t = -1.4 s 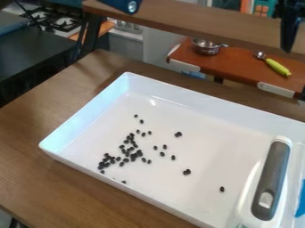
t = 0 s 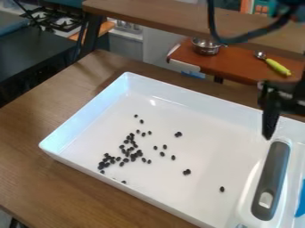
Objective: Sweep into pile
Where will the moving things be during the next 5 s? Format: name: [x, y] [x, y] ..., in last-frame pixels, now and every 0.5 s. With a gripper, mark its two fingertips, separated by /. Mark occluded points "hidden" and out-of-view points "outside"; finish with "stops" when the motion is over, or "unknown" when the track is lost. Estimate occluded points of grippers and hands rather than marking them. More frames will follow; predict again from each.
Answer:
white scrub brush with gray handle: [264, 188] [263, 188] [262, 188] [261, 188] [257, 188] [239, 183] [219, 178] [189, 169] [157, 161] [126, 152] [104, 148]
black beans: [135, 152] [135, 152] [135, 152] [135, 152] [135, 152] [135, 152] [135, 152] [129, 153] [120, 155] [109, 156] [92, 156]
white rectangular tray: [188, 154] [188, 154] [188, 154] [188, 154] [188, 154] [188, 154] [188, 154] [187, 155] [186, 156] [186, 157] [183, 160]
black robot gripper: [267, 139]/[303, 153] [263, 149]/[298, 162] [258, 158]/[291, 171] [253, 168]/[284, 180] [249, 170]/[279, 183] [229, 164]/[258, 177] [207, 158]/[234, 170] [177, 149]/[202, 161] [145, 140]/[168, 151] [113, 130]/[135, 141] [91, 125]/[112, 136]

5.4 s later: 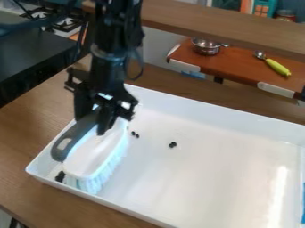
white scrub brush with gray handle: [93, 150] [157, 125] [191, 139] [224, 152] [208, 142] [182, 128] [160, 124] [140, 122] [127, 125] [118, 128] [117, 128]
black beans: [84, 157] [84, 157] [84, 157] [84, 157] [84, 157] [84, 157] [84, 157] [83, 156] [81, 157] [79, 158] [76, 161]
black robot gripper: [80, 124]/[101, 135] [143, 97]/[168, 108] [178, 113]/[205, 123] [214, 128]/[241, 138] [198, 120]/[224, 128] [172, 109]/[196, 114] [148, 106]/[172, 109] [126, 104]/[150, 105] [112, 109]/[136, 108] [102, 113]/[125, 110] [100, 113]/[123, 109]

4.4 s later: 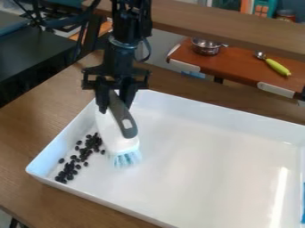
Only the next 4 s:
white scrub brush with gray handle: [118, 128] [117, 128] [116, 128] [115, 128] [152, 130] [194, 135] [217, 152] [238, 165] [240, 170]
black beans: [80, 158] [76, 160] [73, 163] [69, 166] stops
black robot gripper: [103, 113]/[126, 110] [100, 113]/[124, 110] [98, 112]/[122, 109] [95, 111]/[120, 108] [137, 110]/[162, 111] [184, 112]/[210, 118] [210, 127]/[237, 135] [230, 139]/[261, 151] [226, 145]/[266, 164]

